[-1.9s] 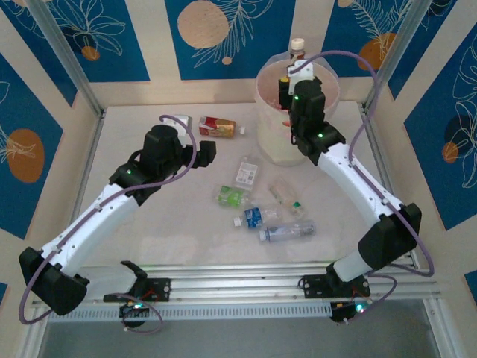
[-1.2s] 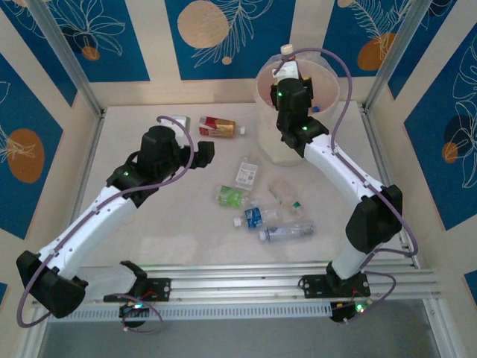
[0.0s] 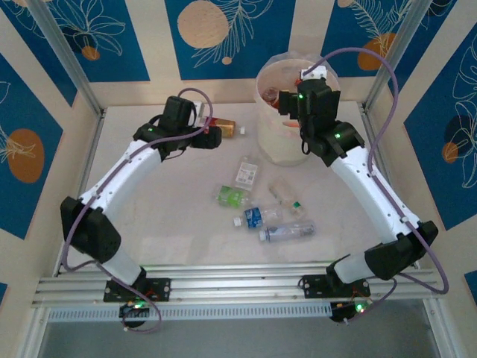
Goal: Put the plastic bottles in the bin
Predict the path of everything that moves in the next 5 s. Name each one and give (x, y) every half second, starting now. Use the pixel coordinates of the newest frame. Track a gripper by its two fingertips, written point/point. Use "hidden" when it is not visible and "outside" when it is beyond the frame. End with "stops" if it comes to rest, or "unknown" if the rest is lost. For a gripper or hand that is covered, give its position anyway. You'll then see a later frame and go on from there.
green-label bottle: (233, 198) (233, 198) (233, 198) (233, 198) (236, 195) (233, 196) (224, 187) (215, 164) (215, 127) (237, 81) (265, 56)
robot's left gripper: (189, 133)/(216, 135) (195, 177)/(221, 175) (209, 198)/(231, 184) (219, 203)/(236, 188) (223, 201)/(239, 187) (223, 200)/(237, 188) (215, 185)/(225, 177) (204, 160)/(214, 153) (205, 125)/(217, 121) (231, 68)/(243, 68) (267, 42)/(278, 45)
robot's right gripper: (290, 93)/(324, 92) (288, 120)/(322, 118) (291, 130)/(324, 129) (290, 132)/(323, 131) (288, 133)/(320, 132) (288, 134)/(321, 134) (289, 135)/(322, 134) (294, 135)/(328, 136) (298, 139)/(331, 141) (309, 143)/(342, 149) (314, 152)/(347, 159)

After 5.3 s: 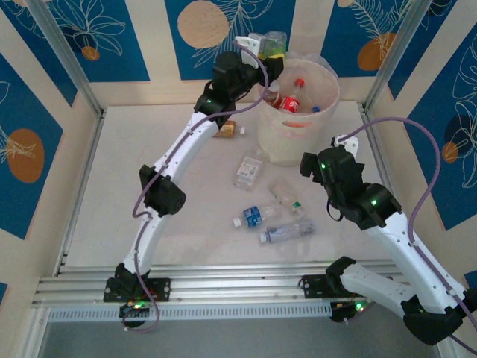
green-label bottle: (275, 58) (277, 74) (279, 78) (284, 92) (288, 101) stops
robot's left gripper: (273, 52)/(284, 56) (274, 68)/(285, 72) (275, 73)/(287, 78) (274, 74)/(290, 81) (274, 73)/(291, 81) (264, 60)/(289, 72) (224, 90)/(251, 106) (234, 161)/(252, 181) (246, 194)/(258, 215) (248, 198)/(259, 218) (245, 201)/(254, 216)
robot's right gripper: (312, 156)/(345, 162) (313, 163)/(346, 170) (313, 182)/(344, 191) (315, 191)/(345, 202) (314, 200)/(344, 213) (306, 209)/(334, 222) (299, 206)/(327, 216) (298, 197)/(326, 207) stops

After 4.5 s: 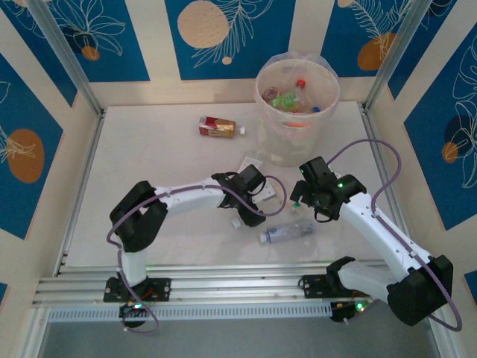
blue-label bottle: (256, 213) (253, 211) (251, 210) (249, 208) (255, 172) (263, 127) (271, 82) (274, 73) (274, 78) (271, 87) (270, 88)
robot's left gripper: (248, 198)/(259, 218) (245, 201)/(254, 216) (241, 200)/(252, 218) (242, 201)/(250, 216) (239, 188)/(248, 203) (252, 113)/(266, 127) (265, 74)/(281, 84) (266, 63)/(282, 71) (268, 73)/(288, 82) (265, 71)/(290, 83) (266, 67)/(285, 76)
robot's right gripper: (300, 195)/(328, 207) (300, 195)/(328, 207) (300, 196)/(328, 207) (300, 196)/(328, 207) (301, 194)/(328, 206) (302, 193)/(329, 206) (299, 194)/(326, 206) (291, 194)/(319, 204) (292, 193)/(320, 202) stops

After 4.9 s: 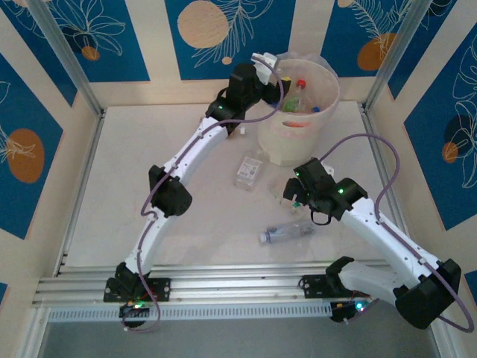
clear bottle with green neck band: (286, 196) (286, 196) (286, 196) (286, 196) (286, 196) (286, 196) (286, 195) (287, 191) (287, 173) (279, 123) (276, 101)
robot's left gripper: (266, 69)/(286, 78) (269, 69)/(283, 75) (255, 70)/(277, 77) (253, 63)/(279, 72) (225, 47)/(257, 55) (196, 107)/(226, 112) (184, 119)/(214, 122) (177, 120)/(208, 122) (176, 120)/(207, 122) (176, 121)/(207, 122) (177, 124)/(208, 126)
robot's right gripper: (293, 190)/(321, 199) (292, 189)/(320, 198) (291, 189)/(320, 197) (286, 185)/(315, 189) (283, 191)/(310, 192) (275, 194)/(300, 191) (273, 194)/(295, 190) (275, 193)/(289, 188) (273, 173)/(287, 167) (263, 122)/(280, 115) (274, 68)/(292, 64)

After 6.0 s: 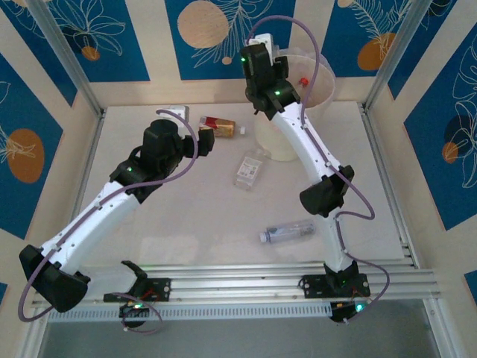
clear bottle with green neck band: (274, 71) (289, 74) (308, 78) (306, 85) (306, 89) hidden hidden (302, 92) stops
robot's left gripper: (176, 128)/(207, 130) (174, 128)/(204, 130) (174, 129)/(205, 130) (175, 129)/(205, 131) (185, 134)/(214, 138) (205, 152)/(231, 158) (208, 146)/(234, 148) (201, 133)/(220, 119) (204, 132)/(219, 114) (205, 134)/(219, 117) (203, 135)/(216, 119)
robot's right gripper: (265, 62)/(281, 60) (279, 67)/(295, 67) (298, 73)/(313, 74) (297, 75)/(325, 77) (283, 80)/(312, 80) (275, 86)/(308, 84) (287, 114)/(321, 114) (280, 134)/(313, 135) (273, 139)/(305, 138) (269, 144)/(302, 141) (268, 145)/(300, 143)

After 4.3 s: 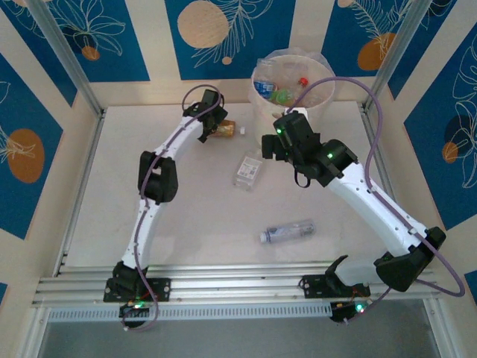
red and gold label bottle: (221, 128) (221, 128) (219, 130) (216, 133) (213, 142) (212, 150) (211, 151) (211, 151) (212, 151) (209, 150) (206, 148)
robot's left gripper: (205, 134)/(219, 116) (203, 136)/(217, 118) (203, 134)/(216, 120) (199, 133)/(213, 122) (192, 142)/(214, 134) (193, 148)/(215, 140) (197, 147)/(214, 141) (196, 144)/(214, 143) (193, 148)/(217, 148) (200, 152)/(221, 151) (202, 148)/(217, 146)

